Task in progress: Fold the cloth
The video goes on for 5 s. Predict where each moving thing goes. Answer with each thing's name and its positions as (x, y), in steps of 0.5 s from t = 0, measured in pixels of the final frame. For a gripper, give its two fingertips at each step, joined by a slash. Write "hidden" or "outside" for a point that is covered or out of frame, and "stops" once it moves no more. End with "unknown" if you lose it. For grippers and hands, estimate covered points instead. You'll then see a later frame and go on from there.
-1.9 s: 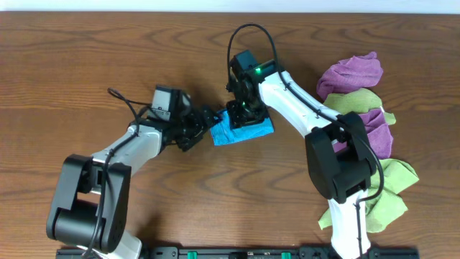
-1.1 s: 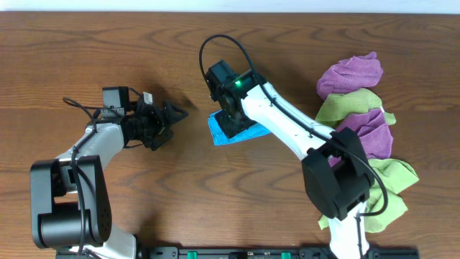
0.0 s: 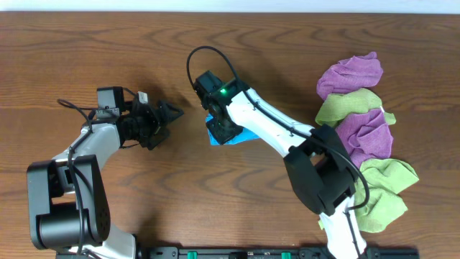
blue cloth: (236, 127) (229, 124) (225, 125) (225, 125) (225, 125) (225, 125) (199, 111) (113, 58) (88, 50) (96, 57) (102, 64)
robot's left gripper: (168, 132)/(182, 112) (168, 132)/(182, 112) (170, 131)/(184, 111) (188, 128)/(209, 116) (196, 126)/(215, 114) (206, 130)/(224, 120) (191, 121)/(192, 120) (96, 66)/(96, 65) (82, 54)/(82, 53) (91, 59)/(91, 58) (102, 87)/(90, 59)
robot's right gripper: (228, 134)/(228, 134) (217, 128)/(217, 128) (209, 126)/(228, 117) (255, 106)/(256, 106) (256, 121)/(256, 121) (246, 124)/(246, 124) (265, 129)/(265, 129) (276, 111)/(276, 111) (269, 113)/(269, 113) (266, 115)/(266, 115) (261, 117)/(261, 117)

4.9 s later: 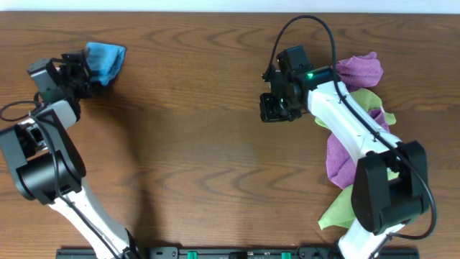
robot's left gripper: (101, 78)/(88, 51) (85, 99)/(85, 67) (87, 136)/(118, 116) (125, 189)/(161, 187) (134, 191)/(167, 189) (132, 191)/(166, 188) (124, 153)/(161, 161) (131, 165)/(164, 169) (127, 162)/(162, 167) stops
robot's right gripper: (261, 116)/(261, 116) (257, 120)/(257, 120) (285, 123)/(285, 123) (305, 173)/(305, 173) (289, 190)/(325, 175) stops

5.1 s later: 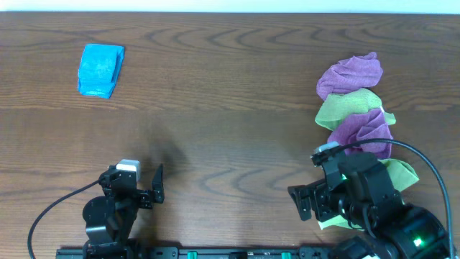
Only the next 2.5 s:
robot's right gripper: (289, 190)/(325, 175) (346, 179)/(393, 181) (333, 162)/(375, 163) (325, 164)/(363, 165) stops

